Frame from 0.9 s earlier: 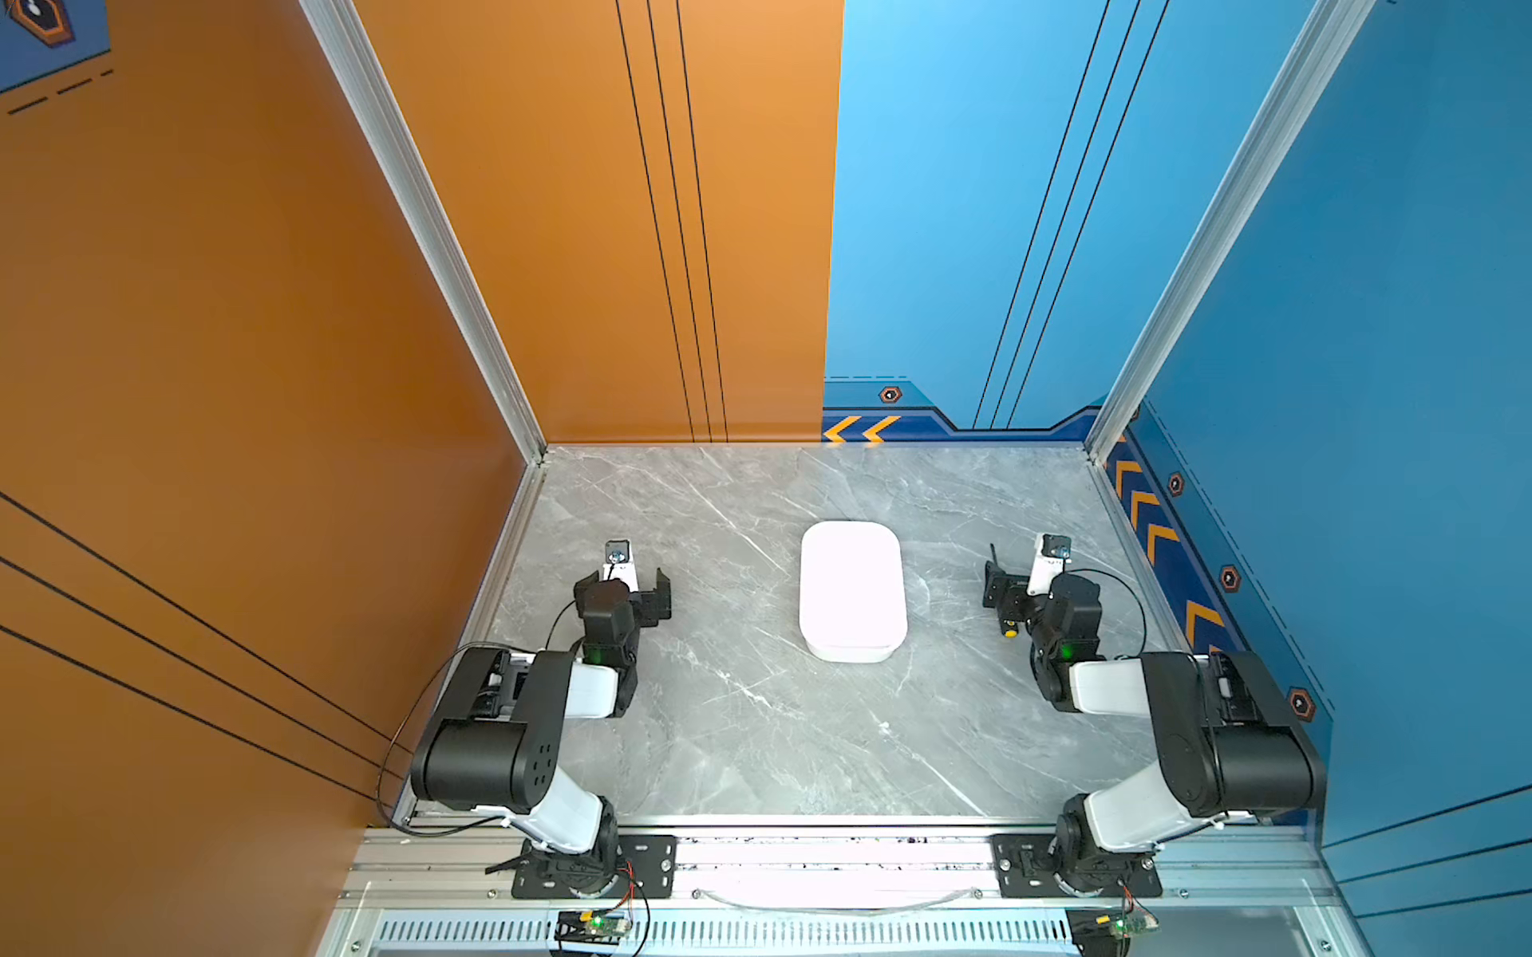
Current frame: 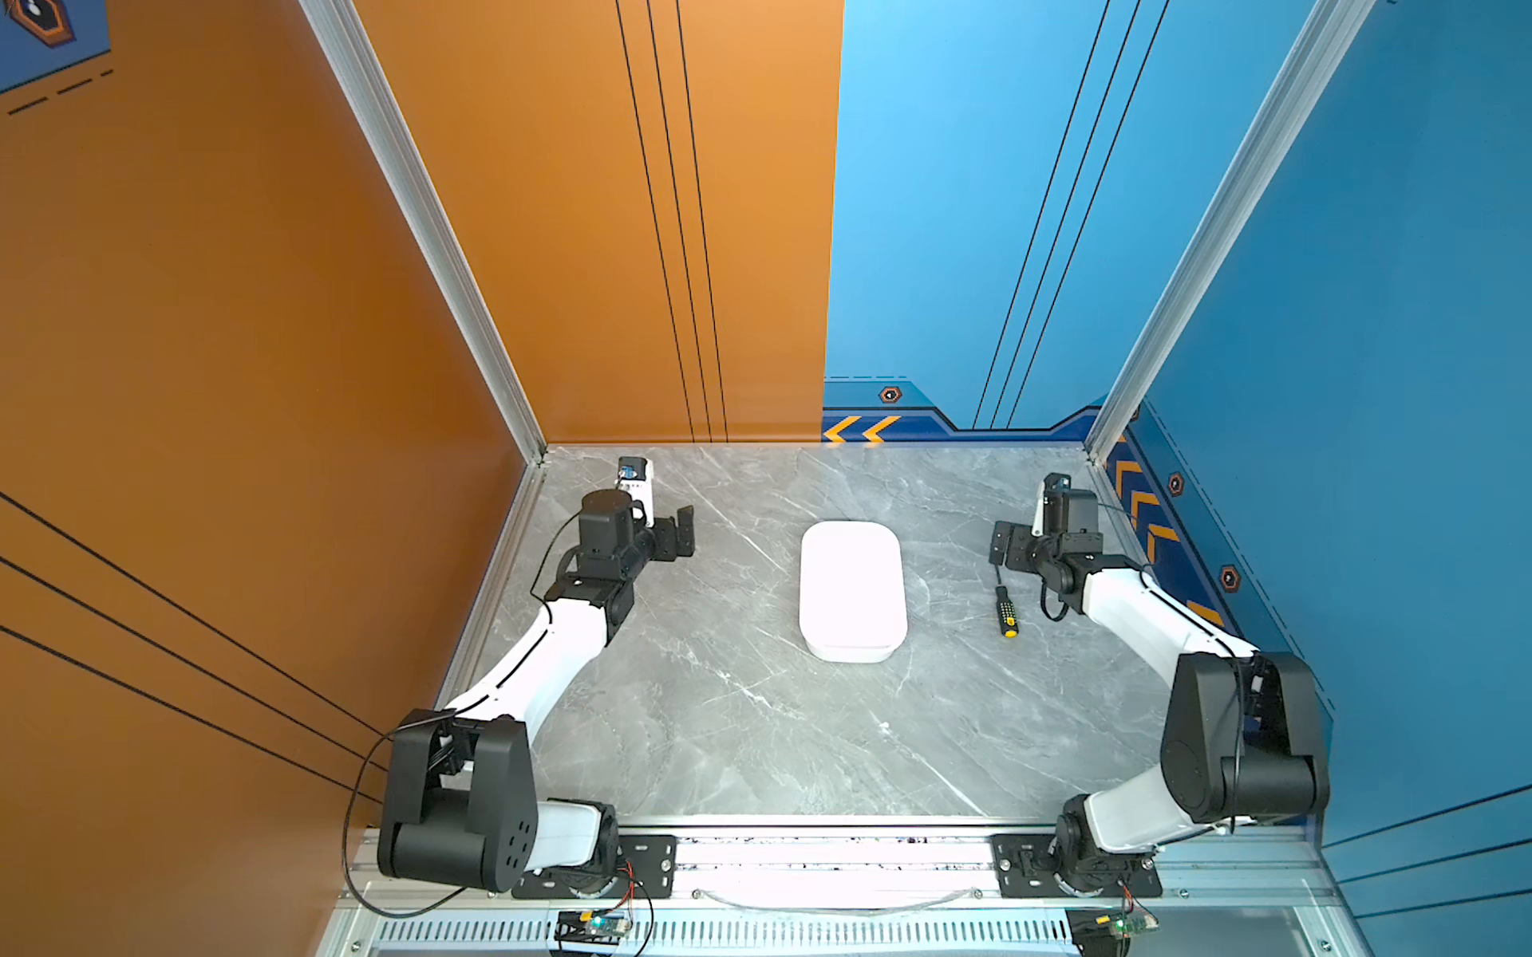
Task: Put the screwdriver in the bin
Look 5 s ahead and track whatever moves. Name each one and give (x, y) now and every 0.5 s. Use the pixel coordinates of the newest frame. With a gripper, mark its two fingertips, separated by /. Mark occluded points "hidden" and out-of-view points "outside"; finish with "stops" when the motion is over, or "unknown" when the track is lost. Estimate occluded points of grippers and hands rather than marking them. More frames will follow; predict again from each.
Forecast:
black and yellow screwdriver: (1003, 598) (1003, 598) (1003, 598) (1003, 598) (999, 598) (971, 564) (898, 563) (862, 582) (853, 590) (852, 605) (852, 608)
left gripper: (692, 510)/(682, 507) (710, 553)/(706, 538) (716, 577)/(711, 557) stops
right gripper: (993, 531)/(1003, 522) (987, 581)/(1008, 575) (989, 603)/(1015, 598) (993, 611)/(1019, 608) (993, 614)/(1012, 612) (967, 582)/(983, 580) (893, 584)/(910, 579) (857, 601)/(874, 599) (846, 609)/(863, 607) (845, 622)/(862, 620) (845, 624)/(862, 622)

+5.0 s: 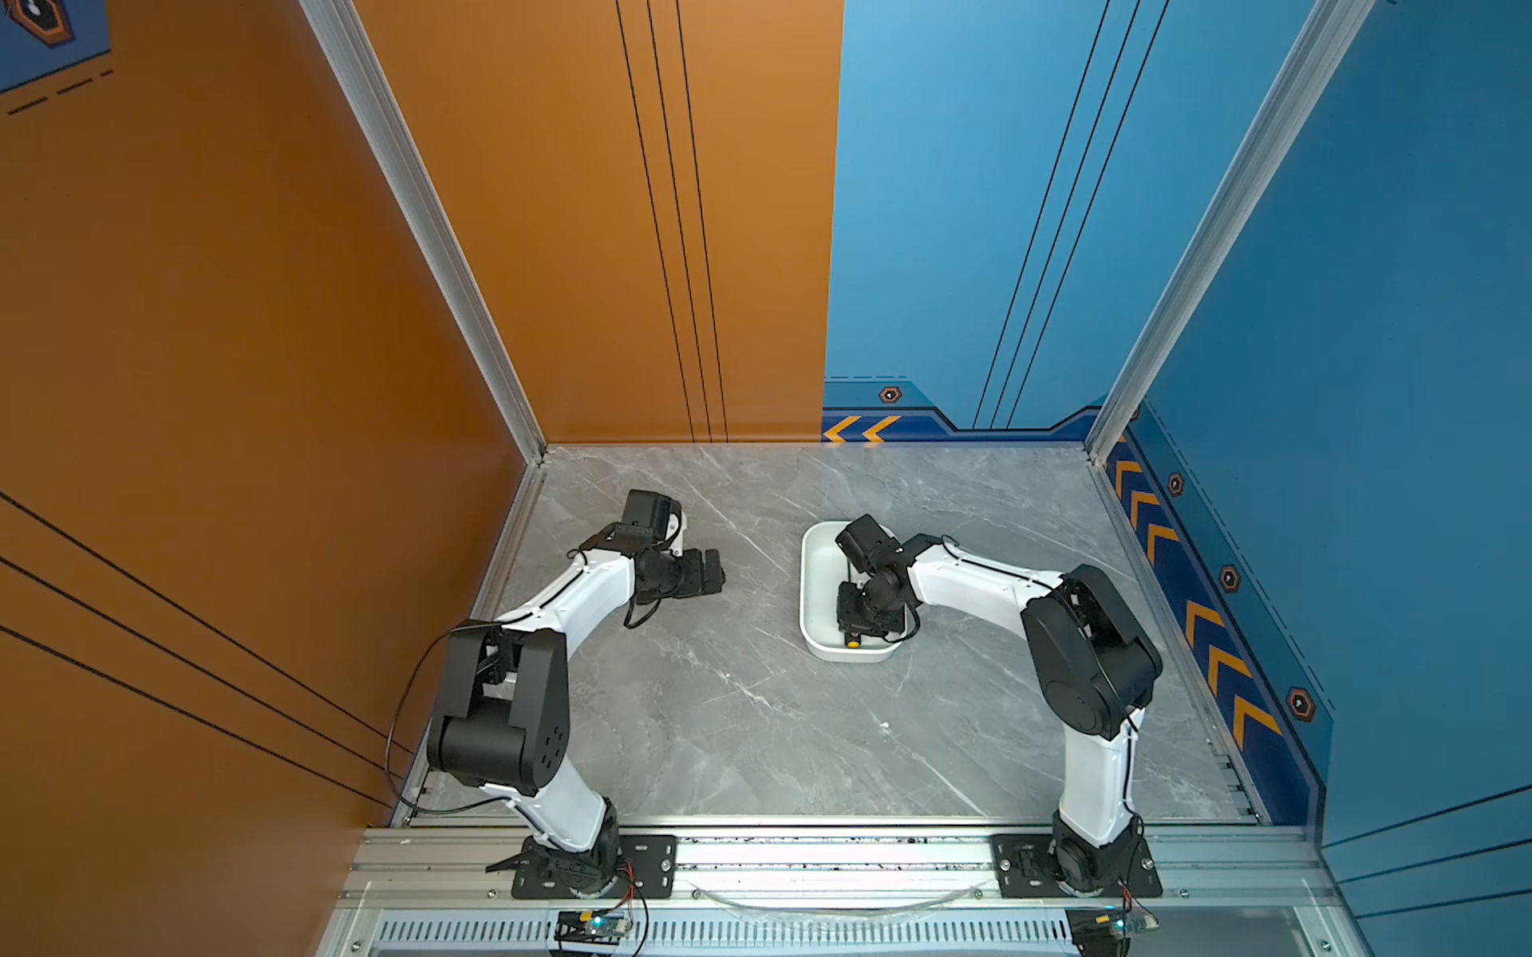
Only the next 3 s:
left gripper: (723, 577)/(718, 557) (723, 577)/(718, 557) (715, 569)/(710, 550) (683, 579)/(676, 567) (667, 583)/(660, 574) stops
right gripper: (845, 624)/(862, 622) (843, 622)/(864, 620) (831, 588)/(855, 585) (957, 556)/(969, 548) (1004, 587)/(1012, 577) (990, 590)/(997, 581) (986, 579)/(993, 569)

